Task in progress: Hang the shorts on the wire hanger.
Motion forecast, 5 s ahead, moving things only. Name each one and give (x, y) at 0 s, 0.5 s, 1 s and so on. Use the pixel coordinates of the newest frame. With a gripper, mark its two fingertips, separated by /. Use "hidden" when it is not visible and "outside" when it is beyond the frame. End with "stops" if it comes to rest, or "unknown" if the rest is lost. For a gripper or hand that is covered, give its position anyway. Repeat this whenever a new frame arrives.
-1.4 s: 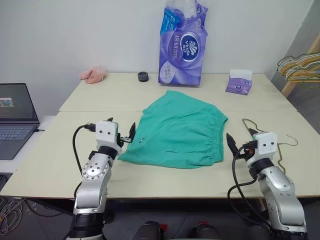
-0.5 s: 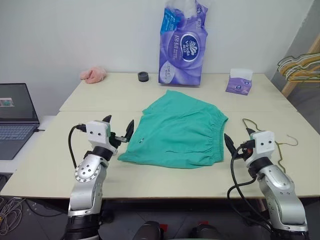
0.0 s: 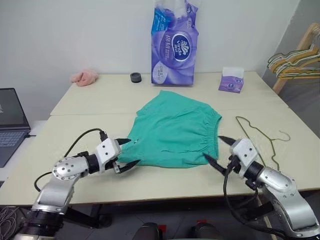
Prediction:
green shorts: (174, 131) (174, 130) (175, 128) (175, 127) (175, 140) (175, 157) (175, 163) (179, 164) (179, 159) stops
olive wire hanger: (262, 140) (261, 140) (261, 140) (260, 140) (259, 139) (257, 138) (258, 138) (259, 139) (258, 138) (256, 137) (255, 139)
left gripper: (131, 140)/(141, 160) (135, 140)/(141, 154) (138, 140)/(141, 148) (141, 142)/(142, 144) (140, 170)/(141, 172) (139, 204)/(140, 206) (142, 205)/(142, 217) (157, 175)/(159, 206) (167, 141)/(173, 165) (171, 135)/(177, 159) (173, 136)/(179, 160)
right gripper: (202, 153)/(218, 136) (202, 155)/(212, 138) (202, 157)/(206, 140) (202, 156)/(202, 145) (211, 165)/(211, 162) (222, 182)/(221, 179) (222, 192)/(222, 185) (228, 164)/(231, 140) (252, 153)/(266, 141) (262, 157)/(270, 154) (265, 160)/(266, 158)

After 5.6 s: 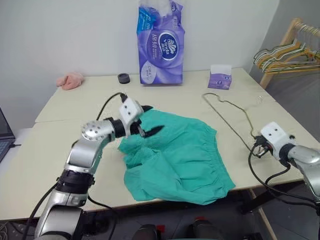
olive wire hanger: (235, 119) (187, 126) (176, 130) (173, 129) (172, 122) (172, 103) (179, 127) (183, 142) (184, 146) (184, 148) (185, 150)
left gripper: (153, 107)/(165, 126) (143, 128)/(151, 139) (150, 145)/(155, 157) (155, 151)/(156, 154) (156, 147)/(157, 149) (154, 131)/(155, 134) (155, 147)/(156, 150) (156, 156)/(156, 160) (156, 159)/(157, 163) (157, 155)/(158, 162) (158, 152)/(158, 166)
right gripper: (254, 140)/(255, 137) (219, 124)/(218, 121) (207, 125)/(207, 122) (204, 127)/(204, 124) (205, 135)/(205, 123) (219, 137)/(225, 120) (222, 153)/(227, 128) (217, 158)/(219, 137) (211, 162)/(211, 149) (210, 162)/(211, 155) (210, 164)/(210, 161)

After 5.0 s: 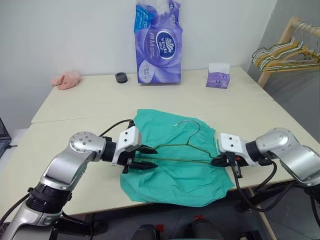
olive wire hanger: (185, 150) (212, 144) (241, 151) (250, 155) (251, 157) (251, 160) (252, 167) (248, 165) (246, 161) (248, 162) (250, 166)
left gripper: (158, 152)/(158, 166) (129, 167)/(133, 182) (142, 129)/(147, 145) (149, 121)/(155, 140) (152, 128)/(157, 146) (154, 134)/(158, 152) (153, 132)/(157, 150) (152, 130)/(157, 146) (150, 127)/(156, 145) stops
right gripper: (210, 164)/(210, 161) (234, 166)/(235, 164) (256, 182)/(257, 180) (264, 190)/(265, 187) (265, 193)/(266, 191) (266, 196)/(266, 194) (267, 205)/(268, 202) (263, 203)/(264, 200) (261, 197)/(262, 195) (262, 198)/(263, 195) (262, 203)/(262, 200)

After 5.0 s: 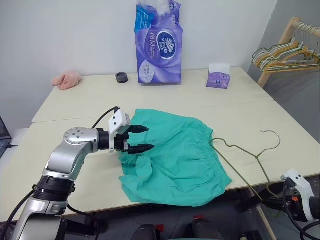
green shorts: (174, 158) (174, 158) (174, 157) (172, 156) (168, 154) (164, 152) (162, 154) stops
olive wire hanger: (250, 166) (242, 159) (234, 152) (221, 145) (205, 136) (190, 128) (182, 136) (181, 139) (182, 141) (183, 142) (181, 131)
left gripper: (149, 130)/(155, 146) (149, 127)/(155, 144) (148, 125)/(155, 141) (147, 114)/(154, 131) (145, 103)/(152, 122) (143, 93)/(150, 113) (156, 117)/(152, 139) (159, 134)/(155, 148) (157, 142)/(158, 144) (157, 142)/(157, 144) (156, 137)/(157, 139)
right gripper: (262, 203)/(262, 200) (253, 195)/(254, 193) (245, 188)/(246, 186) (234, 177)/(235, 175) (222, 163)/(223, 161) (210, 149)/(211, 147) (208, 149)/(209, 147) (207, 149)/(208, 147) (208, 151)/(208, 147) (220, 157)/(223, 143) (229, 163)/(238, 145)

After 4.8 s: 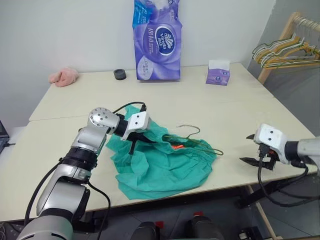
green shorts: (159, 155) (161, 155) (161, 155) (163, 157) (166, 159) (170, 163) (172, 165) (174, 168) stops
olive wire hanger: (182, 142) (178, 116) (179, 117) (176, 123) (172, 135) (171, 145) (174, 145) (176, 145) stops
left gripper: (156, 141)/(157, 143) (157, 130)/(158, 133) (157, 132)/(158, 134) (153, 136)/(154, 138) (148, 146)/(148, 148) (146, 154)/(147, 156) (149, 152)/(150, 154) (152, 151)/(152, 154) (152, 152)/(153, 154) (152, 152)/(152, 154) (152, 149)/(153, 151)
right gripper: (239, 158)/(246, 138) (213, 170)/(226, 155) (203, 166)/(213, 159) (207, 160)/(211, 157) (215, 157)/(216, 155) (217, 158)/(218, 155) (212, 158)/(214, 150) (212, 161)/(216, 146) (210, 166)/(216, 147) (198, 165)/(204, 152) (197, 159)/(200, 156)

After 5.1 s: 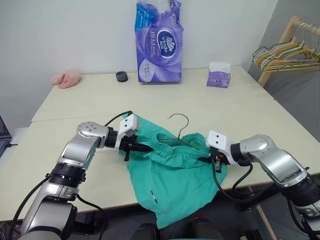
green shorts: (175, 169) (188, 172) (190, 172) (190, 172) (189, 170) (200, 170) (229, 161) (277, 138) (304, 133) (308, 141) (312, 148)
olive wire hanger: (176, 145) (190, 147) (194, 151) (195, 154) (195, 154) (218, 144) (237, 139) hidden hidden hidden hidden
left gripper: (153, 148)/(154, 150) (146, 134)/(148, 144) (159, 142)/(160, 154) (167, 150)/(168, 164) (170, 151)/(170, 164) (171, 132)/(174, 145) (191, 117)/(196, 132) (234, 105)/(239, 124) (265, 97)/(270, 120) (284, 89)/(290, 114) (302, 82)/(309, 109)
right gripper: (197, 159)/(199, 157) (215, 163)/(217, 160) (218, 167)/(220, 165) (218, 170)/(220, 168) (218, 171)/(220, 168) (232, 171)/(234, 168) (245, 172)/(246, 169) outside outside outside outside

